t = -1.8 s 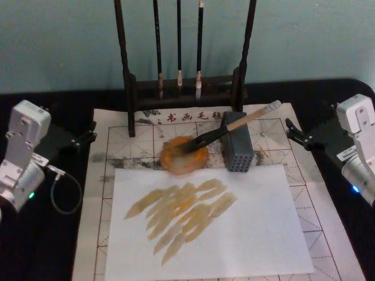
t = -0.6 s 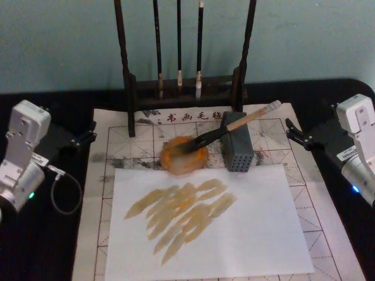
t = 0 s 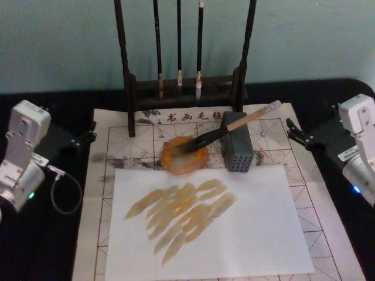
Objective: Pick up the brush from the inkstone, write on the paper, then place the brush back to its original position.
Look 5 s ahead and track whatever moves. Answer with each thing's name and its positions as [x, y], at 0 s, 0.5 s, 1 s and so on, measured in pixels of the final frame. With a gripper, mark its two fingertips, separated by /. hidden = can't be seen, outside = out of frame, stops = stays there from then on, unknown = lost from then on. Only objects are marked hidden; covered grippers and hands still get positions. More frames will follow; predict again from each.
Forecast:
robot's right gripper: [289, 119]/[325, 100] [293, 120]/[328, 108] [273, 123]/[300, 120] [267, 111]/[282, 118] [264, 102]/[272, 113] [258, 102]/[265, 114] [256, 102]/[263, 114] [256, 102]/[263, 114] [256, 102]/[263, 114] [257, 103]/[262, 112] [259, 107]/[261, 110]

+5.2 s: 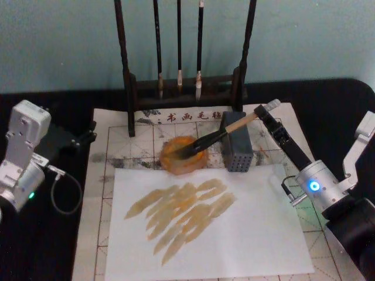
large wooden-handled calligraphy brush: [221, 133] [221, 132] [223, 131] [228, 129] [233, 141] [238, 156] [245, 169] [247, 175] [246, 180] [245, 182] [248, 181]
robot's right gripper: [259, 107]/[261, 110] [259, 107]/[261, 110] [261, 103]/[263, 105] [268, 96]/[269, 98] [269, 104]/[269, 106] [268, 116]/[270, 116] [275, 125]/[277, 124] [275, 131]/[277, 129] [271, 136]/[273, 134] [269, 139]/[271, 137] [272, 138]/[274, 136]

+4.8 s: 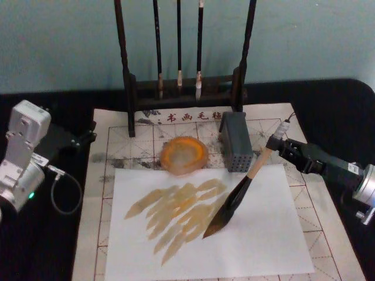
large wooden-handled calligraphy brush: [245, 182] [252, 178] [259, 174] [264, 166] [261, 150] [246, 133] [229, 122] [221, 121] [219, 123] [218, 125] [219, 128]
robot's right gripper: [270, 139]/[272, 137] [277, 136]/[279, 135] [287, 130]/[289, 128] [292, 125]/[294, 124] [297, 108]/[299, 108] [282, 92]/[284, 92] [264, 86]/[266, 88] [254, 89]/[256, 91] [248, 93]/[251, 95] [252, 97]/[254, 98] [254, 104]/[257, 105]

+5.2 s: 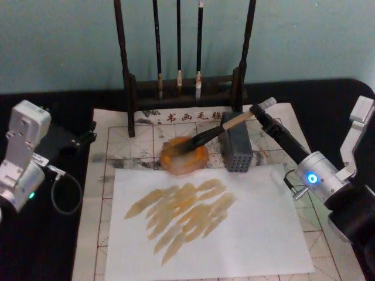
robot's right gripper: [255, 106]/[257, 107] [257, 109]/[260, 111] [257, 109]/[260, 111] [257, 109]/[260, 111] [253, 106]/[261, 112] [251, 105]/[265, 114] [251, 104]/[265, 114] [260, 112]/[278, 118] [269, 128]/[298, 124] [270, 129]/[303, 122] [271, 128]/[304, 121]

